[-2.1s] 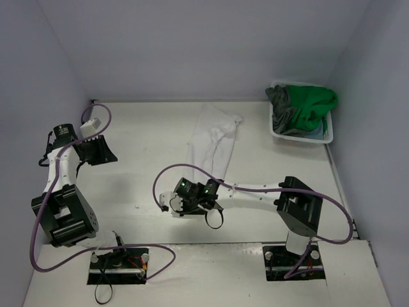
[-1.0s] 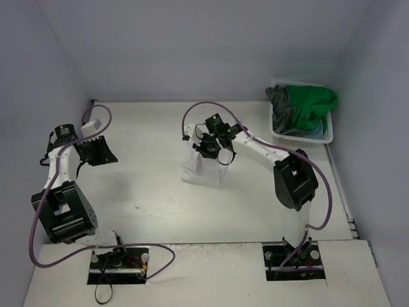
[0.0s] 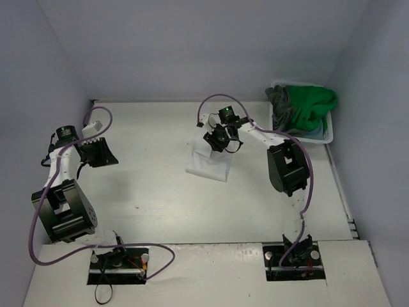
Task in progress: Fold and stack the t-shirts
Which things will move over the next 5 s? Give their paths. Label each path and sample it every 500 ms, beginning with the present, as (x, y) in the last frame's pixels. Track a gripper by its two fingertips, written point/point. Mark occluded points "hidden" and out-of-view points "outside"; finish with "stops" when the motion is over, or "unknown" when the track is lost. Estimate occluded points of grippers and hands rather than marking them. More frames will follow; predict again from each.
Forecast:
white t-shirt: (213, 144) (213, 144) (213, 144) (212, 143) (211, 140) (210, 137) stops
robot's left gripper: (114, 163)/(118, 162) (115, 163)/(118, 162) (115, 164)/(118, 163) (116, 163)/(119, 163) (121, 164)/(124, 163) (124, 165)/(127, 164) (126, 166)/(129, 165) (128, 166)/(131, 166) (133, 167)/(136, 167) (165, 159)/(166, 160) (132, 148)/(133, 149)
robot's right gripper: (214, 150)/(217, 144) (218, 147)/(221, 142) (215, 154)/(216, 153) (210, 160)/(211, 159) (206, 154)/(206, 153) (202, 147)/(203, 146) (204, 140)/(204, 139) (204, 128)/(205, 127) (208, 129)/(209, 128) (204, 155)/(209, 148) (199, 170)/(205, 157)

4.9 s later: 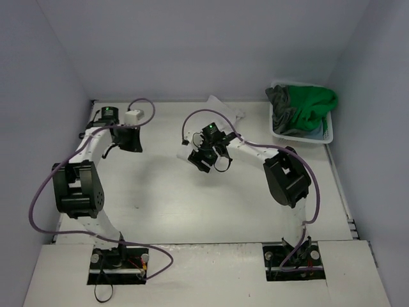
white t-shirt: (210, 135) (210, 135) (210, 135) (211, 134) (212, 138) (211, 148) (203, 169) (202, 165) (205, 157) (207, 152) (206, 150)
robot's left gripper: (142, 151)/(143, 151) (125, 149)/(126, 149) (122, 153)/(123, 152) (124, 152)/(125, 151) (124, 153)/(126, 153) (125, 155)/(126, 154) (125, 155)/(126, 155) (125, 155)/(126, 155) (125, 156)/(127, 156) (127, 157)/(128, 157) (132, 160)/(133, 159)
robot's right gripper: (200, 170)/(205, 157) (193, 170)/(199, 156) (193, 166)/(198, 152) (193, 160)/(195, 156) (198, 160)/(198, 159) (198, 171)/(199, 169) (195, 181)/(196, 179) (194, 158)/(195, 156) (203, 144)/(203, 142) (211, 140)/(212, 139) (210, 139)/(212, 134)

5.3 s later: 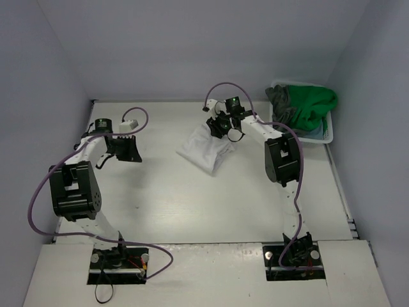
white t-shirt: (206, 148) (208, 147) (209, 147) (209, 147) (208, 147) (212, 144) (215, 141) (215, 137) (215, 136) (215, 136) (216, 140)
robot's left gripper: (141, 161)/(142, 161) (166, 146)/(167, 147) (191, 142)/(192, 142) (193, 136)/(194, 137) (197, 135)/(199, 135) (206, 145)/(207, 145) (212, 160)/(213, 161) (211, 160)/(212, 161) (193, 131)/(196, 132) (164, 140)/(166, 140) (160, 141)/(162, 141)
robot's right gripper: (212, 135)/(216, 130) (222, 128)/(227, 123) (226, 131)/(227, 130) (224, 149)/(225, 149) (225, 155)/(226, 154) (227, 149)/(228, 148) (234, 142)/(235, 141) (231, 137)/(234, 133) (234, 130)/(240, 127) (209, 127)/(213, 123) (206, 143)/(209, 139)

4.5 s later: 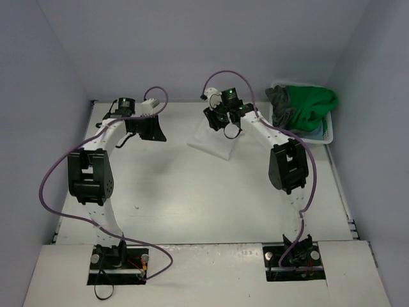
white t-shirt: (215, 136) (216, 140) (219, 147) (225, 154) (226, 153) (226, 153) (226, 153) (226, 154) (227, 155) (213, 154) (181, 149)
robot's left gripper: (164, 139)/(167, 140) (160, 141)/(162, 141) (162, 141)/(164, 141) (179, 155)/(182, 155) (190, 158)/(193, 157) (200, 155)/(203, 154) (204, 155)/(210, 153) (211, 158)/(217, 157) (215, 161)/(216, 160) (205, 160)/(206, 160) (165, 153)/(166, 153)
robot's right gripper: (211, 126)/(216, 122) (206, 142)/(209, 139) (207, 163)/(210, 158) (218, 159)/(222, 153) (225, 147)/(226, 145) (228, 154)/(229, 154) (227, 157)/(228, 156) (227, 157)/(228, 156) (226, 158)/(227, 156) (228, 158)/(231, 155) (239, 145)/(242, 142)

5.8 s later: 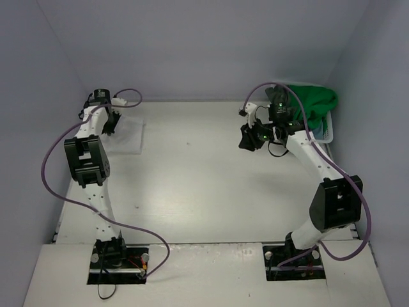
dark grey t-shirt: (282, 110) (282, 110) (282, 110) (282, 110) (282, 110) (282, 110) (282, 110) (282, 110) (282, 110) (287, 108) (276, 137)
robot's left gripper: (108, 135)/(110, 135) (104, 137)/(105, 138) (95, 131)/(107, 136) (85, 119)/(101, 124) (79, 106)/(102, 110) (118, 165)/(134, 170) (119, 167)/(139, 175) (116, 165)/(136, 172) stops
robot's right gripper: (239, 146)/(242, 143) (239, 147)/(241, 144) (238, 149)/(241, 145) (240, 149)/(243, 145) (267, 134)/(275, 129) (281, 134)/(291, 132) (286, 130)/(299, 128) (281, 121)/(294, 116) (281, 126)/(283, 126) (285, 118)/(286, 118) (302, 78)/(304, 76)

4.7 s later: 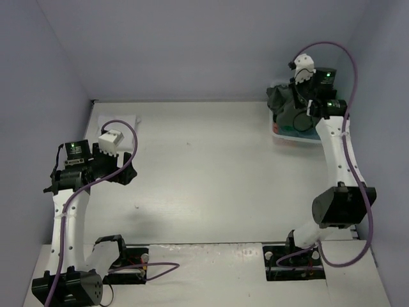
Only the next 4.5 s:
dark grey t-shirt: (289, 107) (267, 158) (246, 202) (236, 205) (232, 208) stops
robot's left gripper: (115, 167)/(135, 173) (115, 167)/(135, 173) (115, 167)/(135, 173) (119, 168)/(138, 174) (156, 164)/(169, 177) (191, 175)/(199, 189) (211, 170)/(219, 186) (220, 177)/(228, 193) (221, 176)/(230, 192) (221, 179)/(229, 195)
robot's right gripper: (293, 96)/(294, 96) (299, 93)/(301, 91) (279, 106)/(280, 105) (249, 150)/(250, 149) (267, 146)/(269, 145) (267, 154)/(277, 145) (248, 159)/(255, 152) (250, 153)/(255, 149) (254, 147)/(255, 146) (255, 148)/(256, 147)

